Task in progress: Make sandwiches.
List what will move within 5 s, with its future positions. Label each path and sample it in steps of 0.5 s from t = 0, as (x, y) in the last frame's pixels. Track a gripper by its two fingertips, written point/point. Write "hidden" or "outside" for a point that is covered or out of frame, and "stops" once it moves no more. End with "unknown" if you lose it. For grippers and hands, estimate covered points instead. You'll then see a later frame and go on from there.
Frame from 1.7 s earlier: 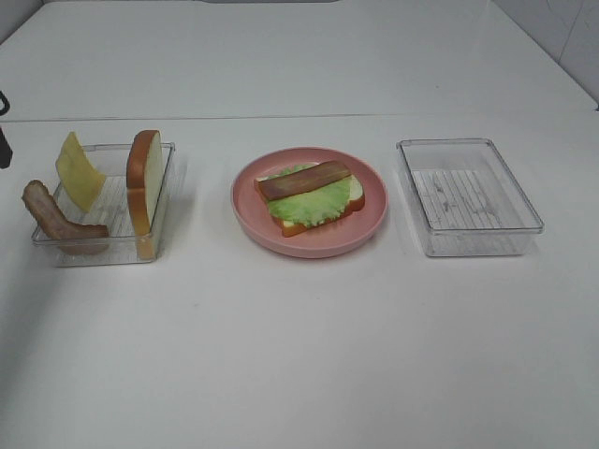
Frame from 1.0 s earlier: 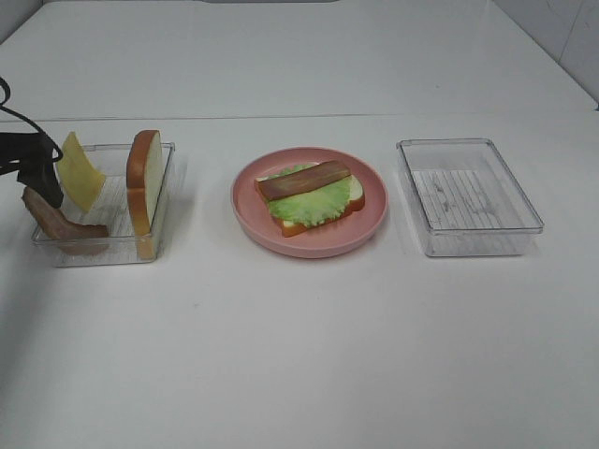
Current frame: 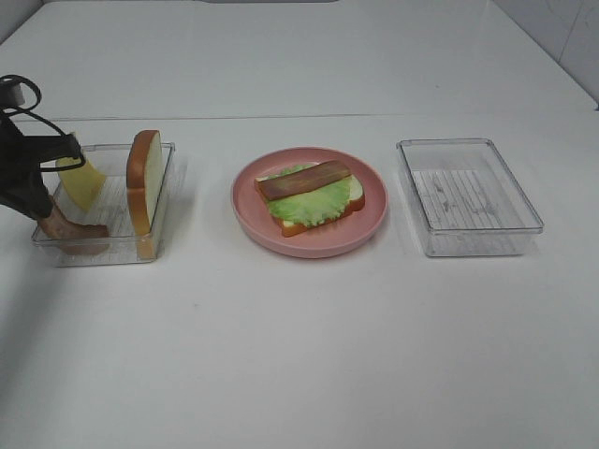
bacon strip: (64, 224) (52, 196) (80, 141) (169, 44) (298, 73) (358, 124) (357, 166) (340, 183) (324, 184) (313, 188) (313, 189)
black gripper: (42, 219)/(50, 215) (33, 181)/(41, 177) (28, 158)/(36, 153) outside (288, 50)/(296, 45) (352, 104)/(360, 98) (347, 145)/(354, 140) (316, 166)/(324, 162) (285, 173)/(322, 163) (255, 170)/(329, 157) (231, 110)/(313, 105)

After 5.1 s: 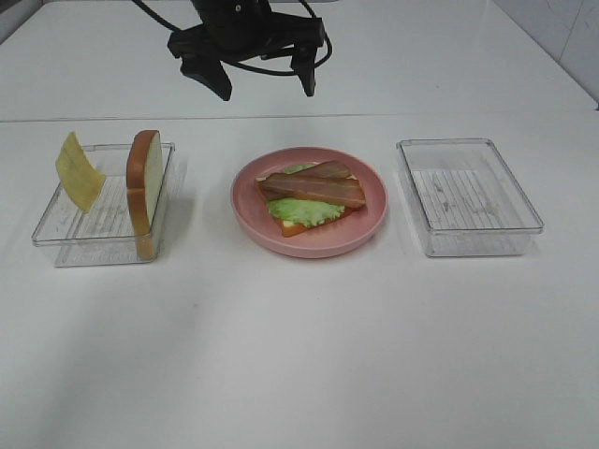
yellow cheese slice: (80, 173) (80, 173) (80, 173) (80, 173) (80, 173) (80, 173) (80, 173) (80, 174) (79, 168) (83, 141) (176, 85)
black gripper: (227, 101)/(311, 96) outside outside (0, 81)/(32, 72) (0, 139)/(72, 131) (18, 157)/(94, 147) (34, 164)/(99, 155) (53, 165)/(83, 162) (63, 159)/(72, 160) (76, 132)/(84, 134) (165, 79)/(174, 79)

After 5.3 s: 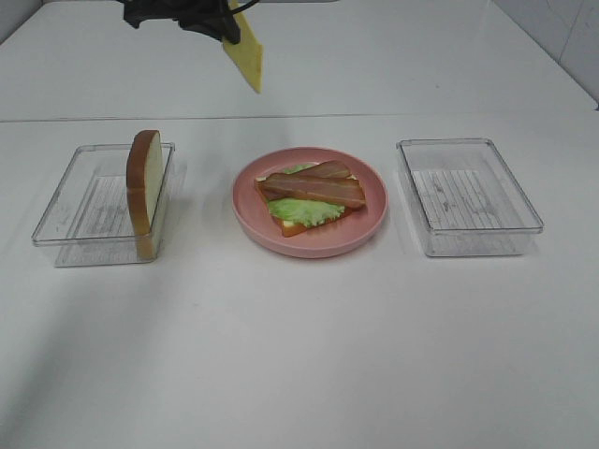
yellow cheese slice: (242, 47) (324, 67) (339, 133) (329, 176) (316, 181) (310, 185) stops
black gripper: (227, 43)/(238, 42) (312, 64)/(322, 62) (323, 127)/(334, 125) (309, 168)/(319, 167) (289, 159)/(323, 149) (235, 96)/(313, 84) (147, 10)/(235, 22) (118, 47)/(212, 49) (98, 89)/(193, 91) (92, 134)/(183, 140) (99, 167)/(183, 173)

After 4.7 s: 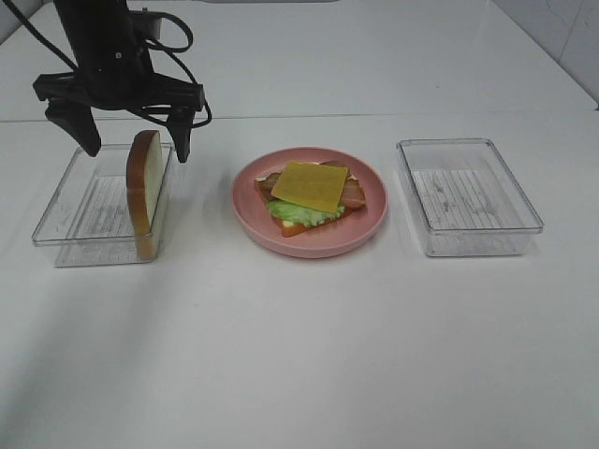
white bread slice: (145, 192) (145, 192) (142, 193) (131, 139) (154, 105) (271, 85) (314, 134) (313, 157) (310, 167) (298, 176) (295, 179)
black gripper: (95, 156)/(183, 163) (102, 176)/(183, 182) (123, 178)/(155, 183) (109, 117)/(137, 125) (127, 83)/(158, 89) (237, 73)/(266, 70) (278, 127)/(307, 121) (279, 150)/(307, 144) (275, 164)/(308, 153) (243, 166)/(310, 135) (212, 108)/(289, 90)

